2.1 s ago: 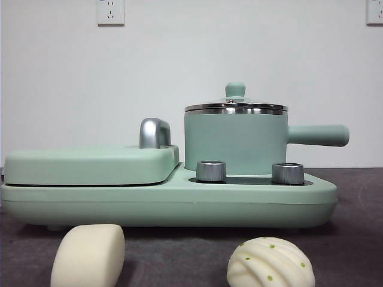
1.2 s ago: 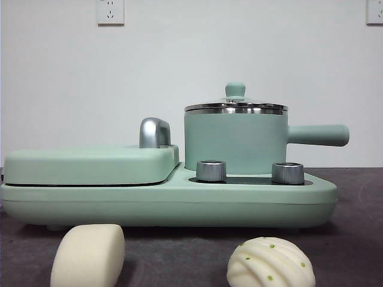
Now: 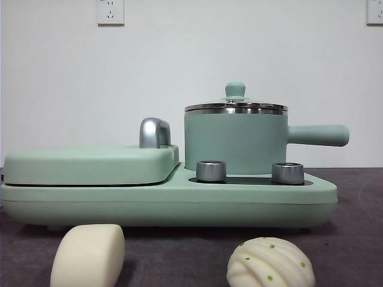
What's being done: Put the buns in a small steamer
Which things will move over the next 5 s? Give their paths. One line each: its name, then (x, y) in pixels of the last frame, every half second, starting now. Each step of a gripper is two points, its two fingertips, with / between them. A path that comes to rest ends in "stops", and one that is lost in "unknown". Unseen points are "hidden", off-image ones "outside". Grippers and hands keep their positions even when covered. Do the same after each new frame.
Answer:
left gripper: outside outside outside outside (106, 16)/(89, 32) (190, 43)/(172, 56) (244, 66)/(225, 75) (246, 89)/(227, 95) (248, 83)/(229, 89) (252, 91)/(234, 95) (248, 92)/(239, 95)

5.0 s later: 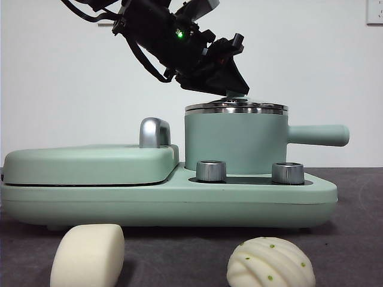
glass lid with green knob: (236, 101) (234, 100) (197, 63) (127, 39) (71, 33) (64, 32) stops
plain white bun: (88, 258) (88, 258) (88, 258) (88, 258) (88, 258) (88, 258) (88, 258) (93, 247) (108, 211) (183, 111) (236, 58)
left gripper: (248, 92)/(239, 95) (245, 91)/(237, 94) (209, 47)/(201, 51) (143, 15)/(135, 20) (91, 9)/(82, 14) (83, 10)/(74, 15) (82, 10)/(73, 15) (82, 10)/(73, 15) stops
right gripper: outside outside outside outside (269, 10)/(284, 22) (158, 86)/(185, 95) (86, 192)/(130, 178) (72, 249)/(118, 225) (97, 211)/(136, 199) (173, 109)/(208, 114) (226, 52)/(256, 63)

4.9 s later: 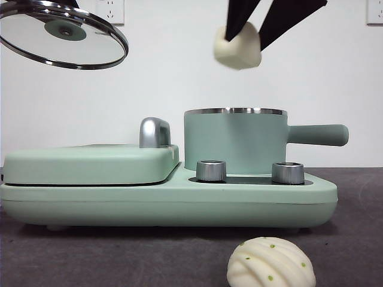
plain white bun: (238, 45) (231, 88) (212, 112) hidden hidden hidden hidden hidden hidden hidden hidden
swirled bun with green specks: (271, 267) (271, 267) (271, 267) (271, 267) (271, 267) (271, 267) (271, 267) (271, 267) (271, 267) (272, 267) (275, 170)
right gripper: (228, 40)/(259, 51) (222, 83)/(248, 93) (202, 112)/(224, 116) (207, 119)/(234, 122) (200, 37)/(238, 47) (202, 5)/(239, 9) (220, 52)/(259, 72) (234, 136)/(273, 144) (238, 228)/(278, 213) (242, 282)/(275, 265) (246, 182)/(286, 174)

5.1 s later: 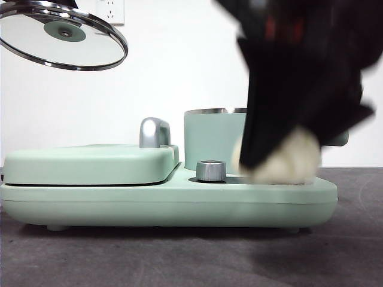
glass lid with green knob: (62, 35) (62, 35) (62, 35) (62, 35) (62, 35) (61, 36) (61, 36) (80, 34) (145, 47) (203, 67) (224, 89)
swirled bun with green specks: (276, 155) (254, 8) (255, 68) (253, 104) (250, 117) hidden hidden hidden hidden hidden hidden
left gripper: (79, 11)/(70, 17) (79, 11)/(70, 17) (79, 11)/(70, 17) (79, 11)/(70, 17) (79, 11)/(70, 17) (79, 12)/(70, 17) (78, 12)/(69, 18) (98, 9)/(89, 14) (159, 24)/(151, 29) (214, 48)/(206, 54) (235, 73)/(226, 78)
right gripper: (246, 167)/(287, 160) (229, 13)/(259, 32) (236, 76)/(262, 84) (234, 111)/(258, 115) (226, 102)/(254, 107) (236, 67)/(270, 76) (273, 53)/(311, 64) (342, 26)/(363, 40) outside outside outside

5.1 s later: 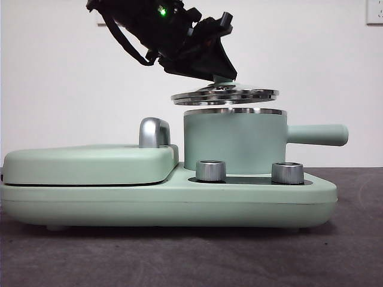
glass lid with green knob: (225, 92) (229, 94) (233, 98) (231, 99) (232, 97) stops
left gripper: (236, 77)/(227, 81) (239, 80)/(231, 84) (244, 86)/(236, 90) (242, 88)/(234, 91) (244, 86)/(236, 90) (246, 87)/(238, 91) stops

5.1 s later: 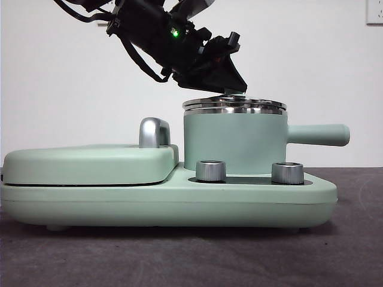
left gripper: (246, 90)/(238, 94) (247, 91)/(239, 95) (247, 92)/(236, 96) (235, 89)/(212, 96) (169, 73)/(146, 88) (93, 62)/(67, 83) (53, 61)/(34, 78) (35, 66)/(29, 73) outside outside outside
right gripper: outside outside outside outside outside (304, 54)/(337, 76) (273, 65)/(298, 83) (276, 60)/(283, 67) (275, 57)/(279, 63) stops

